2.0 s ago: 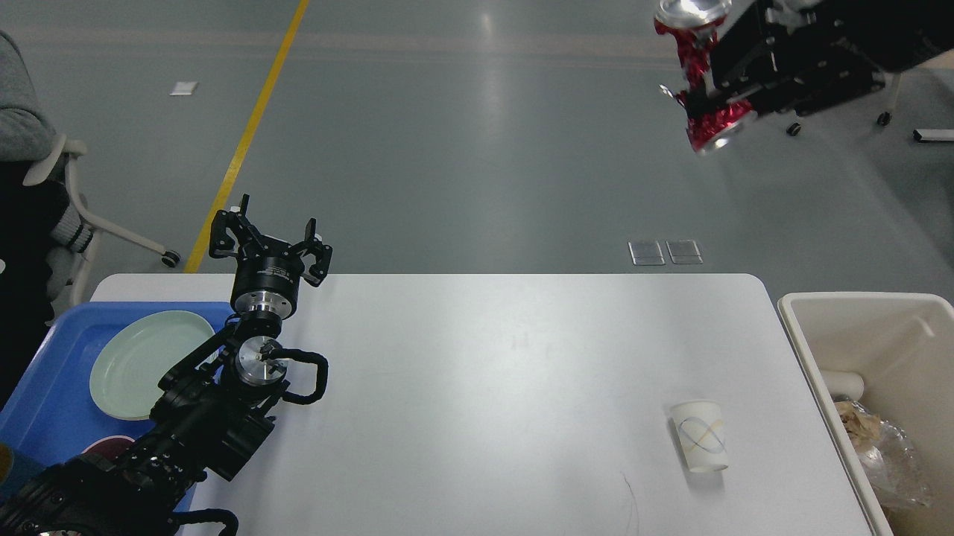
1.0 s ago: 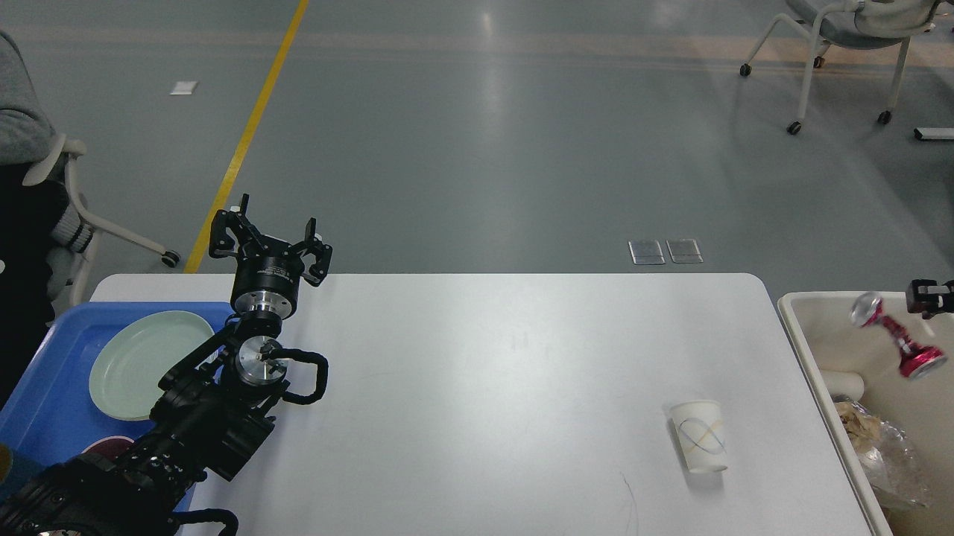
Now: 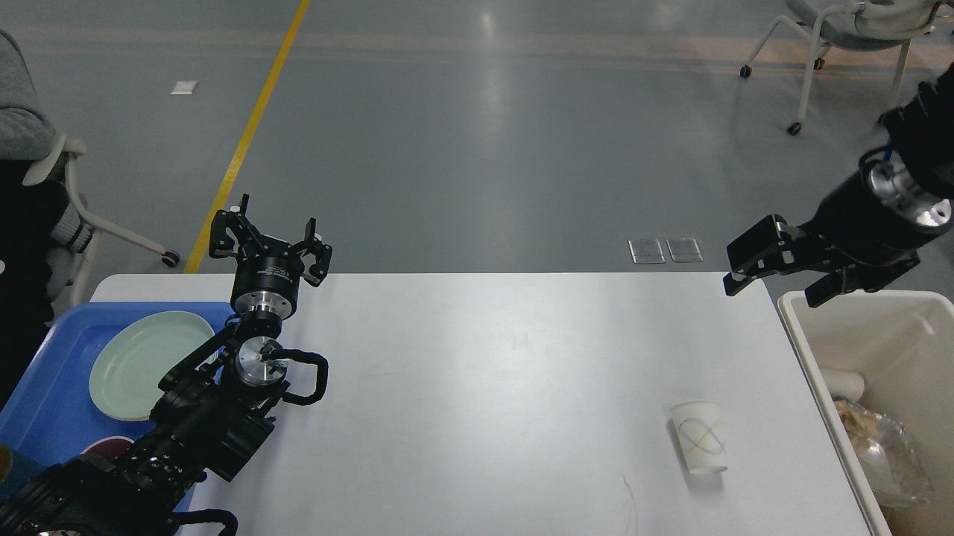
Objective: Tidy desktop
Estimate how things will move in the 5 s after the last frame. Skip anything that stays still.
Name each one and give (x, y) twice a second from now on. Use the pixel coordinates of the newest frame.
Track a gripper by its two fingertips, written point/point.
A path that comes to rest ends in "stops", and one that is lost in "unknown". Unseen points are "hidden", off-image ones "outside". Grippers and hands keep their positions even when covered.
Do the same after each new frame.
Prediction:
white paper cup: (699, 436) (699, 436) (699, 436) (699, 436) (699, 436) (699, 436) (699, 436) (701, 435) (707, 409) (739, 281) (750, 159)
robot's right gripper: (729, 286)/(804, 295) (652, 332)/(731, 337) (691, 384)/(759, 389) (675, 433)/(738, 437) (673, 454)/(734, 457) (668, 456)/(728, 459) (679, 454)/(723, 455) (685, 454)/(723, 456) (687, 450)/(724, 452) (715, 344)/(753, 348) (718, 180)/(763, 188)

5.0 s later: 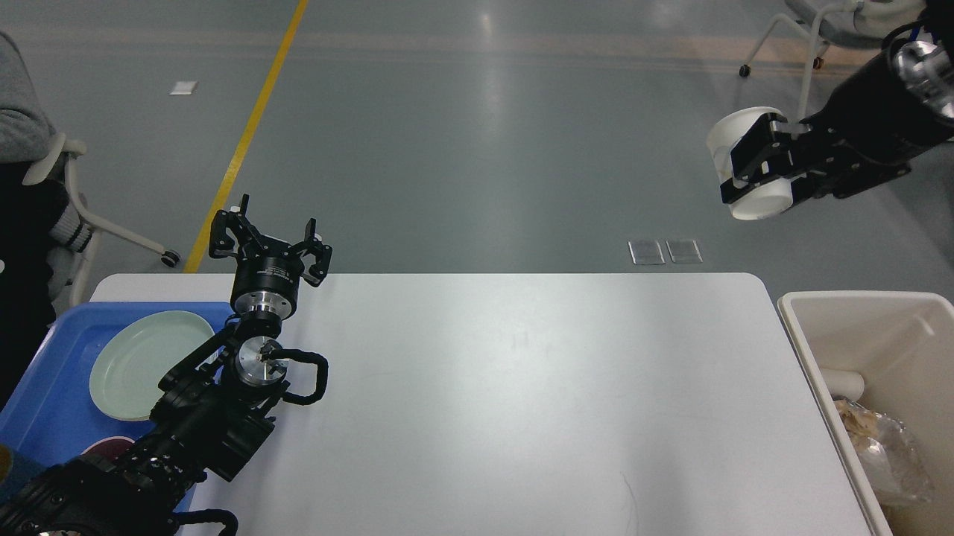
white paper cup: (751, 162) (708, 53) (890, 260) (906, 349) (888, 436) (885, 453) (885, 454) (885, 454) (885, 454) hidden hidden
robot's right gripper: (719, 184)/(765, 192) (688, 109)/(733, 118) (859, 277)/(905, 284) (927, 349)/outside (893, 319)/outside (730, 225)/(799, 249) (583, 72)/(623, 131) (596, 33)/(590, 101) (616, 54)/(591, 116) (597, 83)/(573, 142) (572, 113)/(550, 170)

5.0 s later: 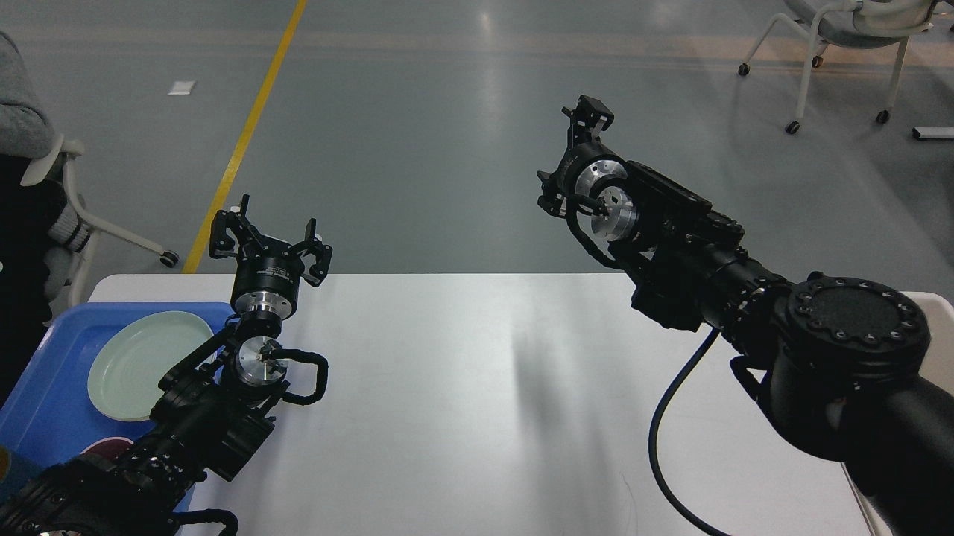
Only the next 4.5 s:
robot's right gripper: (572, 113)/(549, 170) (569, 150)/(548, 204) (616, 209)/(594, 259) (632, 230)/(609, 278) (632, 227)/(610, 275) (668, 199)/(639, 243) (666, 200)/(639, 245) (678, 208)/(641, 248) (684, 214)/(642, 250) (683, 216)/(640, 251)

